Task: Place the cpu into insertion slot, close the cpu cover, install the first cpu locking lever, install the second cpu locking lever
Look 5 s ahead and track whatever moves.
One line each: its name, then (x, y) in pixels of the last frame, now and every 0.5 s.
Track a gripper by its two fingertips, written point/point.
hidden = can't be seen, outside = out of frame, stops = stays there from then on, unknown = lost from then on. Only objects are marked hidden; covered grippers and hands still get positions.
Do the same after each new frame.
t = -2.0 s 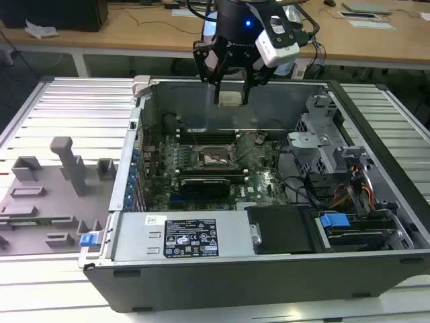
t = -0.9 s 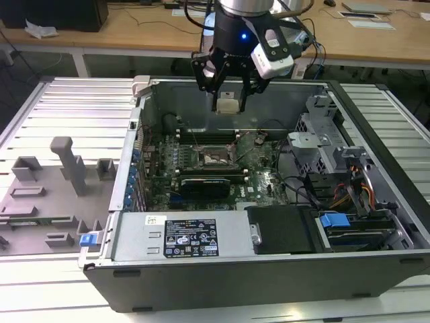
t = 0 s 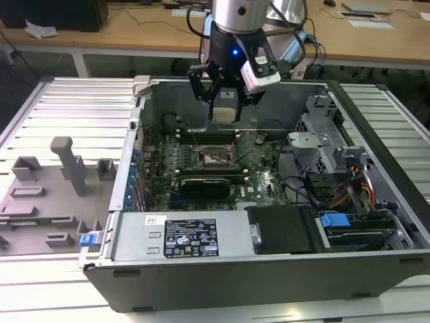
silver square CPU: (224, 115) (225, 117) (225, 118) (225, 118) (226, 118) (226, 119) (226, 119) (226, 120) (227, 122) (228, 127) (228, 130)
gripper: (235, 118)/(213, 117) (236, 121)/(213, 117) (236, 122)/(214, 117) (237, 123)/(216, 117) (237, 124)/(217, 117) (238, 125)/(218, 116) (238, 125)/(219, 116) (238, 126)/(220, 116) (238, 128)/(222, 116) (237, 132)/(223, 120) (236, 138)/(225, 124)

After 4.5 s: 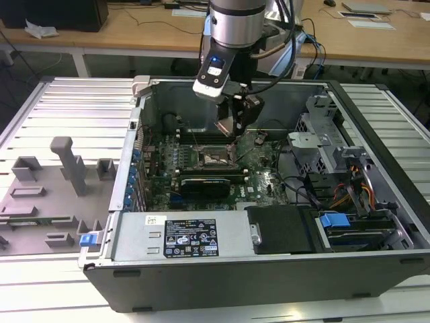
silver square CPU: (228, 127) (228, 130) (228, 133) (228, 135) (228, 136) (227, 137) (227, 139) (226, 139) stops
gripper: (237, 132)/(223, 120) (236, 138)/(225, 124) (235, 141)/(226, 127) (234, 143)/(227, 128) (233, 145)/(228, 130) (232, 146)/(227, 131) (231, 148)/(227, 134) (229, 147)/(226, 133) stops

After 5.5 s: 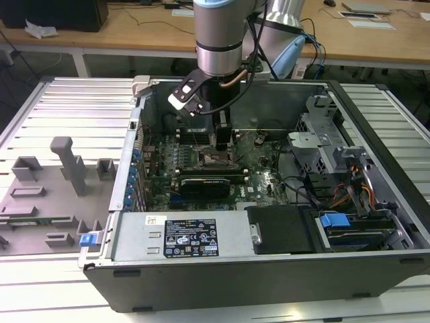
silver square CPU: (220, 141) (219, 142) (219, 144) (219, 146) (219, 148) (218, 150) (217, 151) (216, 153) stops
gripper: (222, 149)/(219, 135) (221, 150)/(219, 136) (221, 153)/(219, 139) (220, 155)/(218, 141) (220, 157)/(218, 143) (219, 158)/(217, 144) (218, 160)/(216, 146) (215, 161)/(214, 147) stops

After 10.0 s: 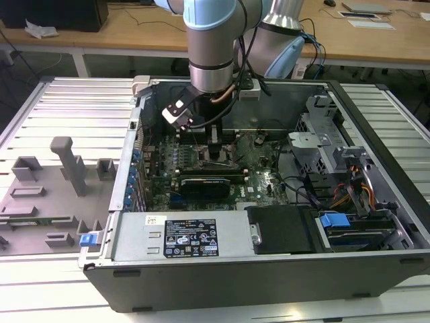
gripper: (215, 158)/(214, 153) (215, 155)/(215, 155) (216, 153)/(216, 153) (217, 147)/(217, 147) (218, 138)/(218, 138) (219, 136)/(219, 136) (219, 136)/(219, 136) (219, 136)/(219, 135) (219, 134)/(219, 134) (221, 131)/(221, 131) (225, 131)/(225, 131)

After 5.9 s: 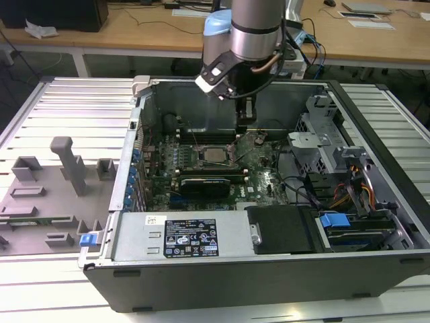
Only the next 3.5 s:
gripper: (241, 132)/(241, 132) (253, 132)/(253, 132) (257, 132)/(257, 132) (257, 132)/(257, 132) (258, 133)/(258, 132) (259, 134)/(259, 134) stops

